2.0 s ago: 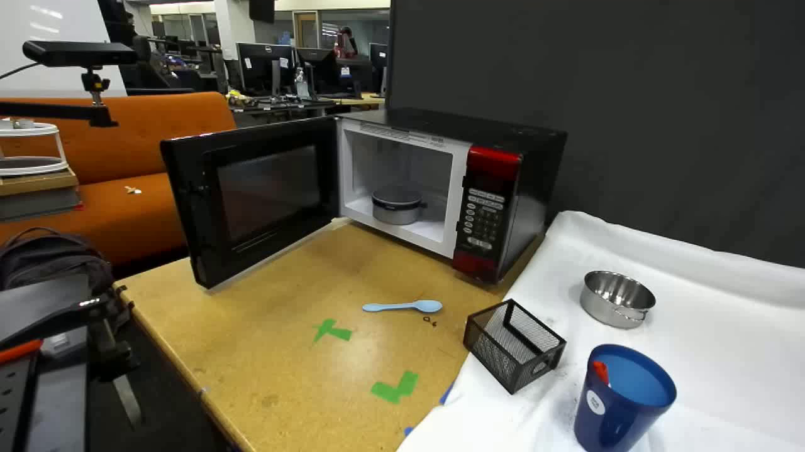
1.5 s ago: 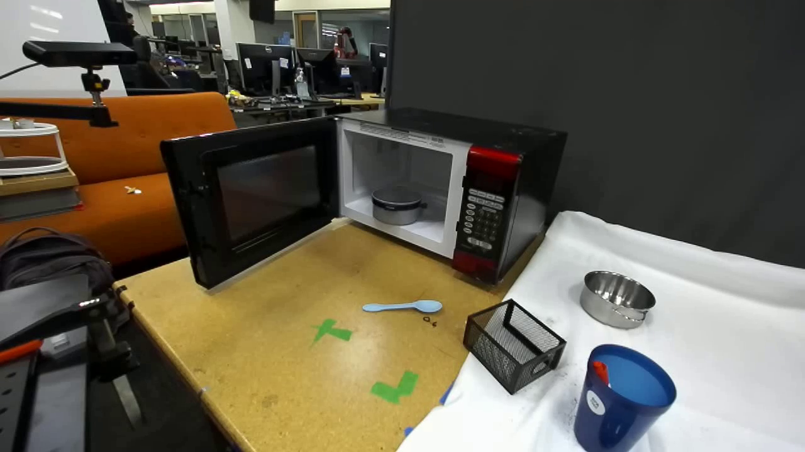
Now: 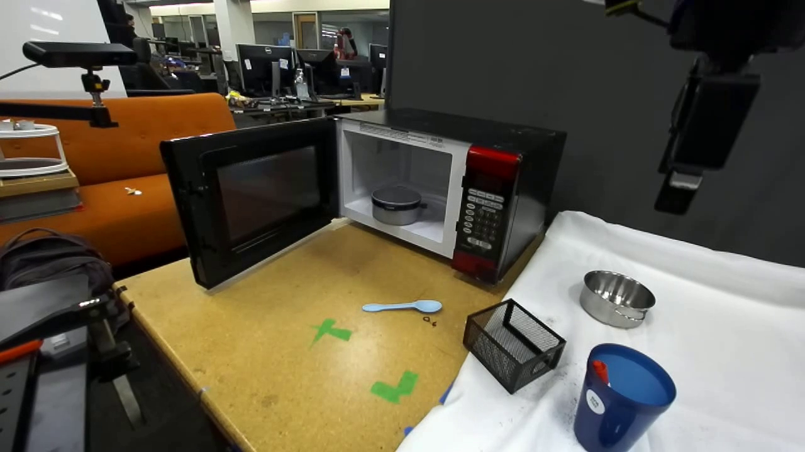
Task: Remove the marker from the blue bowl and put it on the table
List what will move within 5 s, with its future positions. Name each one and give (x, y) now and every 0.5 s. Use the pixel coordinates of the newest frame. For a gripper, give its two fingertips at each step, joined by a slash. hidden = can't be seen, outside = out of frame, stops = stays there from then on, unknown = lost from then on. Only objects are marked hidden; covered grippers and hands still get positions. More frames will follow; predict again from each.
gripper: (669, 209)/(670, 174) (610, 288)/(627, 251) (559, 282)/(582, 250) (559, 284)/(583, 251) (581, 323)/(595, 282) (578, 353)/(582, 300) (591, 328)/(605, 285) (629, 376)/(630, 322) (620, 417)/(615, 356) (589, 382)/(587, 329) (611, 371)/(609, 320)

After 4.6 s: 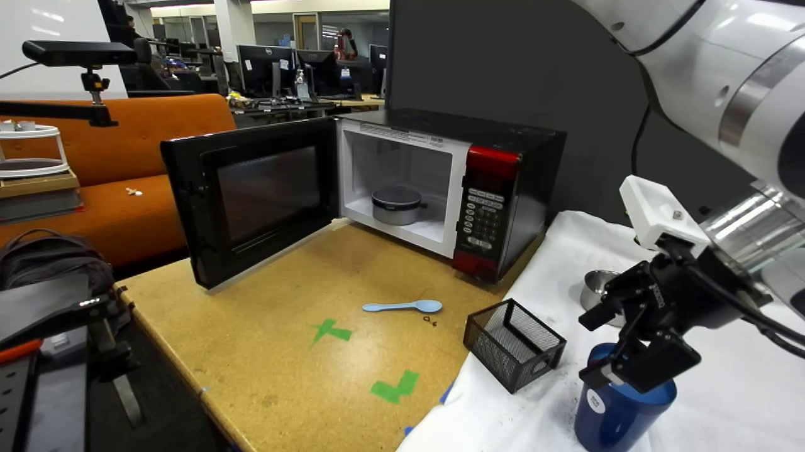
gripper: (584, 377)/(583, 326) (628, 368)/(624, 316) (671, 389)/(655, 330) (658, 390)/(638, 329) (656, 388)/(638, 327) (617, 407)/(606, 353) (612, 407)/(606, 368) (619, 405)/(611, 360) (628, 383)/(618, 342) (624, 378)/(613, 338) (632, 388)/(621, 347)

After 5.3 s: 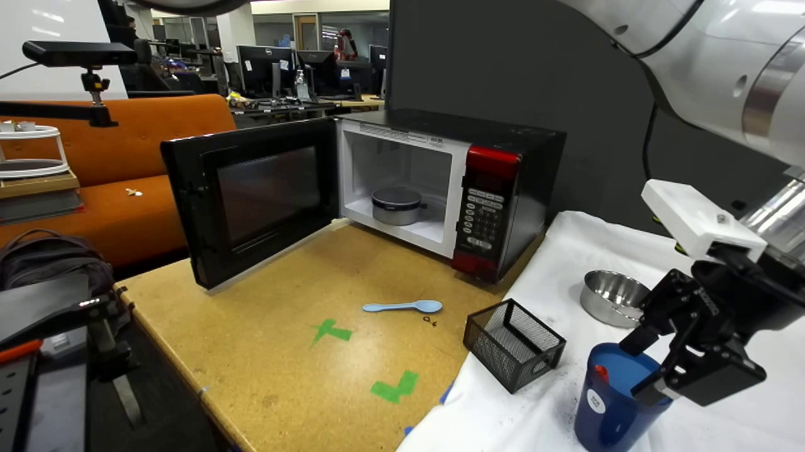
red-capped marker: (613, 399) (613, 399) (610, 399) (607, 398) (602, 394) (602, 393) (620, 380) (644, 358) (670, 329) (671, 314) (664, 329)
blue plastic cup: (623, 399) (623, 399) (620, 399) (617, 398) (611, 395) (614, 397) (630, 401) (640, 400) (643, 398) (635, 397) (634, 398)
gripper: (637, 395)/(625, 351) (627, 383)/(619, 352) (620, 387)/(610, 348) (608, 390)/(601, 356) (588, 384)/(583, 357) (582, 376)/(580, 365) (602, 358)/(599, 347) (624, 337)/(620, 327) (657, 296)/(652, 286) (655, 290)/(647, 280) (658, 326)/(645, 315)

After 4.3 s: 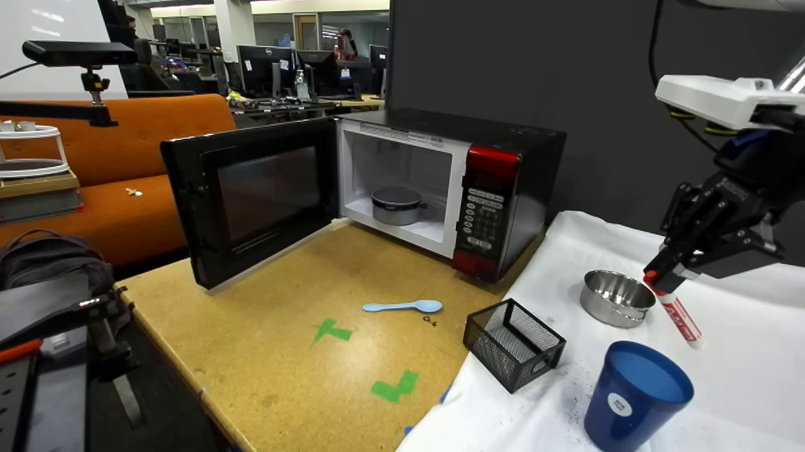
red-capped marker: (673, 309) (666, 324) (660, 340) (652, 354) (625, 350) (604, 348) (604, 334) (592, 288) (569, 299) hidden hidden
blue plastic cup: (635, 397) (634, 398) (633, 399) (633, 401) (633, 411) (634, 418) stops
gripper: (657, 287)/(651, 277) (649, 314)/(638, 303) (685, 328)/(669, 318) (644, 350)/(629, 340) (620, 358)/(606, 347) (593, 369)/(579, 357) (601, 371)/(586, 360) (582, 289)/(569, 280) (559, 299)/(546, 289) (519, 331)/(505, 320) outside

